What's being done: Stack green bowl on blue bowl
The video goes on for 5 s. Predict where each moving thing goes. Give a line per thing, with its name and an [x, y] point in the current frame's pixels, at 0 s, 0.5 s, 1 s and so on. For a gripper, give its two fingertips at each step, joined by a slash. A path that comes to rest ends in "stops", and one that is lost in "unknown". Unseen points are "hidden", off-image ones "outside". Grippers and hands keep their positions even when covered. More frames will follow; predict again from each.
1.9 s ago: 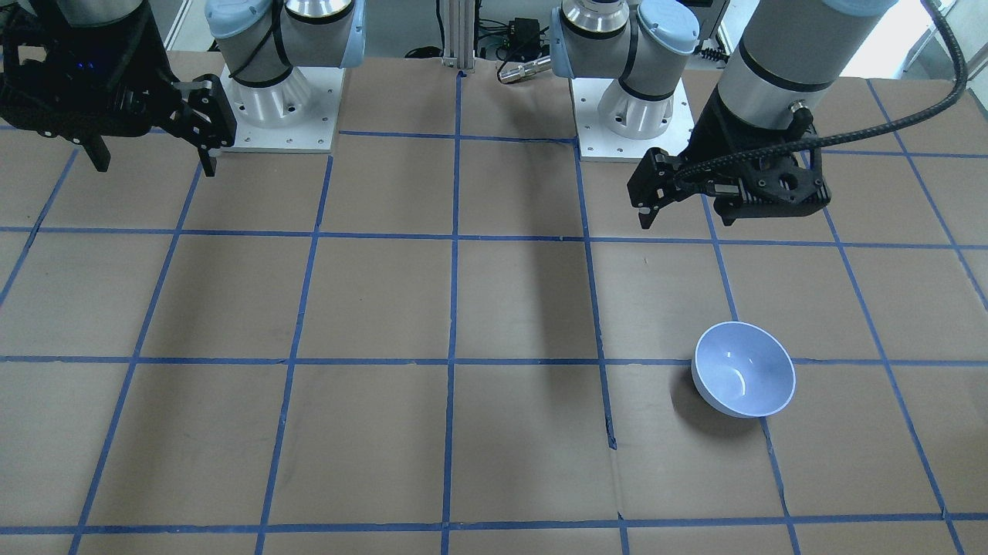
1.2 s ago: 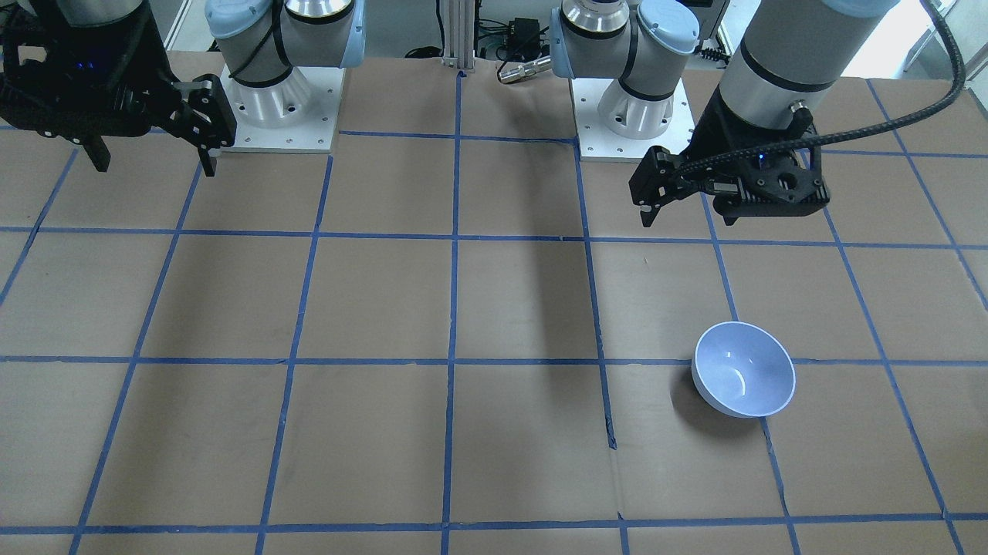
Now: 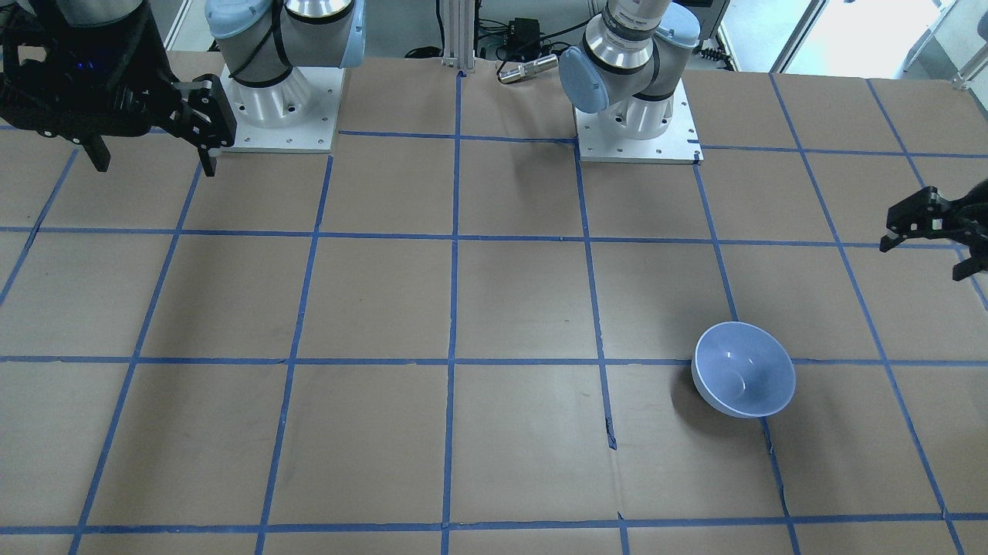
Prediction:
robot's left gripper: [953, 275]/[887, 249] outside/[974, 298] outside outside outside outside outside outside outside outside outside

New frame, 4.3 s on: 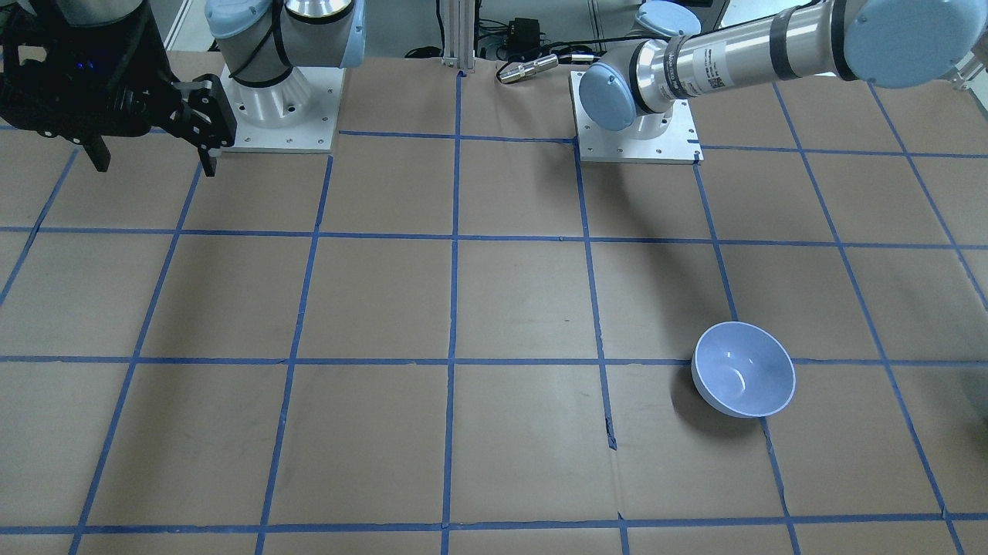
green bowl: hidden hidden hidden hidden [875, 367] [839, 366] [797, 366] [755, 365] [747, 365] stops
robot's left gripper: outside outside outside outside [872, 326]/[871, 323] [781, 303]/[781, 300] [759, 306]/[758, 304] [755, 321]/[748, 299] [773, 328]/[748, 278] [756, 299]/[716, 246] [734, 273]/[680, 225]

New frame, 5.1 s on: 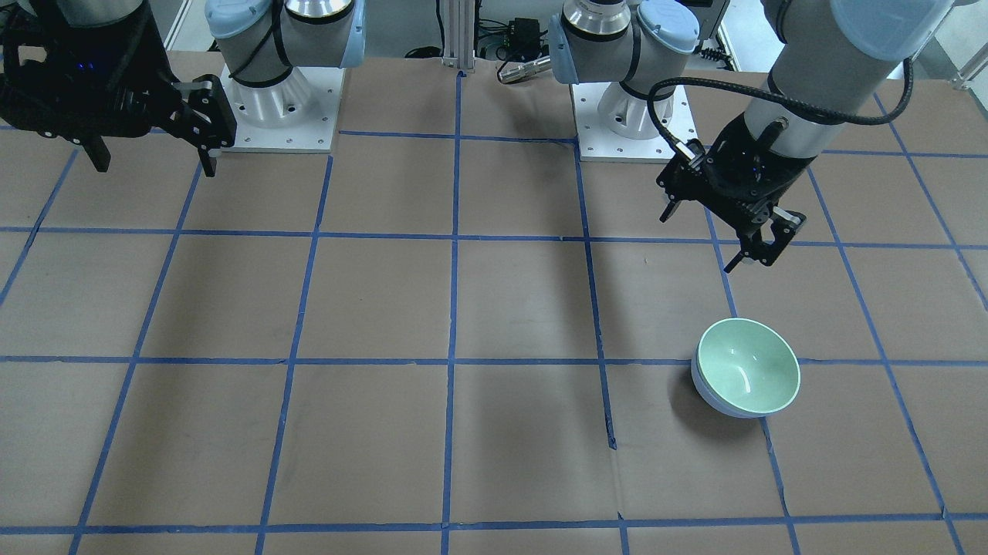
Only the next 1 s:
robot's left gripper: [725, 266]/[667, 220] [713, 235]/[643, 206] [695, 206]/[622, 194]

